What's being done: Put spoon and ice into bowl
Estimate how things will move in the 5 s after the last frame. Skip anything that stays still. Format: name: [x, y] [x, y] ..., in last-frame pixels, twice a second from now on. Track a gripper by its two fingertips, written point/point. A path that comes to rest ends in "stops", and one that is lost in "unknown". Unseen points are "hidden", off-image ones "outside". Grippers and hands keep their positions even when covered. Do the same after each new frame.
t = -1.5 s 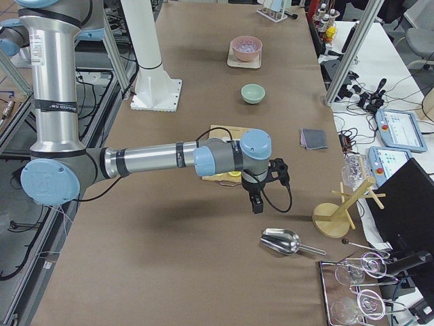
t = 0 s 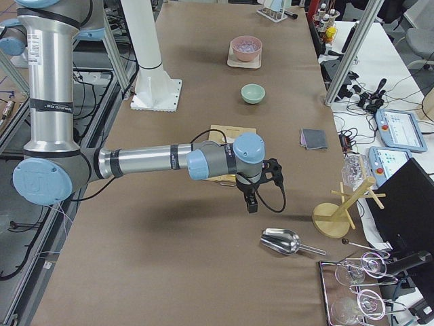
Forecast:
white spoon: [235, 141] hidden hidden hidden hidden [235, 141] [235, 139] [235, 137] [237, 131] [245, 109] [249, 96]
robot's left gripper: outside outside outside outside [250, 2]/[250, 6] [252, 7]/[252, 12] [253, 11]/[253, 16] [254, 13]/[254, 18] [255, 18]/[257, 23] [253, 26]/[253, 33] [249, 32]/[249, 39]
robot's right gripper: [244, 186]/[250, 208] [243, 184]/[250, 206] [246, 168]/[251, 188] [250, 140]/[251, 158] [243, 129]/[243, 143] [241, 132]/[242, 144] [241, 137]/[241, 144] [240, 139]/[241, 141] [244, 130]/[244, 132] [251, 109]/[251, 111] [256, 95]/[255, 97]

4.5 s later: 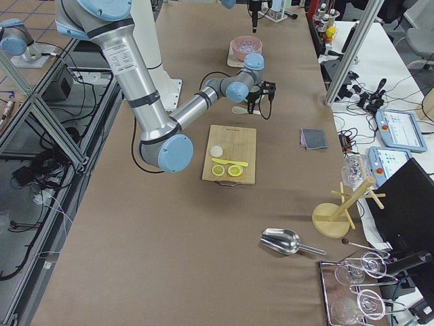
white spoon: [244, 111] [249, 98] [254, 89] [259, 88] [259, 90] [257, 93] [255, 96] stops
robot's left gripper: [253, 26]/[254, 32] [249, 32]/[249, 38] [247, 34]/[247, 41] [244, 37]/[244, 44] [240, 39]/[240, 45] [238, 41]/[239, 48] [237, 43]/[238, 50] stops
robot's right gripper: [251, 111]/[250, 113] [256, 96]/[255, 98] [259, 88]/[258, 90] [266, 89]/[264, 91] [265, 89]/[263, 91] [268, 82]/[261, 90] [268, 80]/[259, 92] stops

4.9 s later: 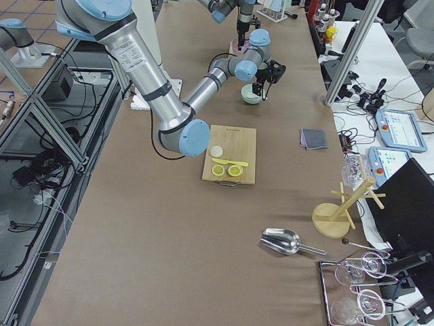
clear ice cube: hidden hidden hidden hidden [243, 48] [243, 48] [243, 48] [244, 47] [246, 44] [248, 58] hidden
robot's left gripper: [238, 47]/[239, 50] [238, 44]/[239, 50] [238, 44]/[240, 50] [238, 45]/[240, 50] [238, 46]/[240, 50] [239, 45]/[241, 50] [240, 46]/[242, 50] [241, 46]/[242, 48] [244, 43]/[245, 45] [246, 54]/[247, 56] [251, 74]/[252, 76]
robot's right gripper: [268, 82]/[259, 95] [269, 83]/[260, 95] [269, 82]/[260, 95] [268, 83]/[259, 96] [270, 92]/[262, 107] [271, 98]/[264, 113] [271, 98]/[263, 114] [270, 99]/[262, 114] [270, 103]/[263, 120] [268, 119]/[263, 136] [266, 128]/[261, 146]

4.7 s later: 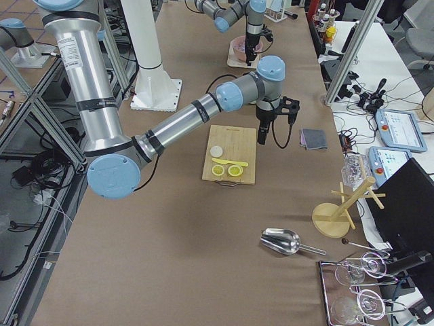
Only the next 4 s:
clear ice cube: [249, 65] hidden hidden hidden hidden hidden hidden hidden [252, 97]
robot's left gripper: [247, 63]/[248, 65] [253, 78]/[254, 81] [251, 63]/[253, 70] [253, 33]/[252, 42] [258, 5]/[254, 13] outside outside outside outside
robot's right gripper: [267, 124]/[262, 142] [264, 130]/[259, 148] [262, 131]/[257, 150] [259, 134]/[255, 153] [254, 144]/[253, 164] [249, 154]/[250, 174] [241, 167]/[242, 188] [236, 178]/[238, 200] [235, 184]/[236, 207]

